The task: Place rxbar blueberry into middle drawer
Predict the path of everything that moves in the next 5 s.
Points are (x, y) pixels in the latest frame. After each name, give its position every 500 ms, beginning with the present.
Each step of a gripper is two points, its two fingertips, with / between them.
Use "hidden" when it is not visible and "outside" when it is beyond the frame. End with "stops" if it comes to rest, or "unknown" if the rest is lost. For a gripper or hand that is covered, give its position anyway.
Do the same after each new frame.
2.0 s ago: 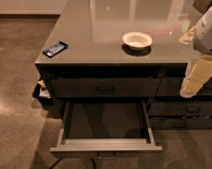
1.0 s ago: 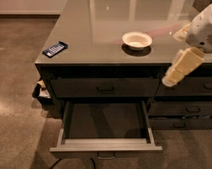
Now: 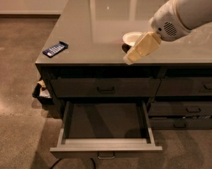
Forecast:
robot gripper with yellow fingers: (127, 61)/(150, 22) (117, 57)/(143, 20) (95, 51)/(121, 20) (78, 50)/(102, 22) (69, 50)/(92, 24) (68, 50)/(91, 25) (66, 49)/(89, 26) (64, 47)/(84, 26) (58, 47)/(78, 27) (51, 50)/(70, 30) (48, 53)/(67, 33)

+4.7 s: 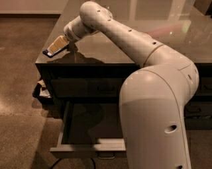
blue snack bar: (55, 50) (55, 50) (55, 50) (55, 50) (54, 51) (54, 51) (56, 51) (60, 51) (65, 56) (70, 73) (73, 91)
robot gripper with yellow fingers: (49, 52)/(68, 32) (47, 53)/(66, 33) (45, 56)/(63, 37) (43, 58)/(59, 40) (43, 57)/(53, 45) (44, 55)/(48, 50) (46, 55)/(50, 50) (50, 56)/(53, 50) (55, 61)/(58, 55) (60, 79)/(64, 73) (63, 97)/(67, 90)

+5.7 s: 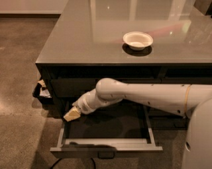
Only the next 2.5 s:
blue snack bar: (74, 114) (77, 123) (80, 127) (83, 129) (84, 129) (85, 130)
robot gripper with yellow fingers: (66, 119)/(69, 114) (69, 128)/(72, 122) (73, 131)/(75, 126) (75, 131)/(79, 126) (75, 130)/(84, 121) (74, 130)/(88, 117)

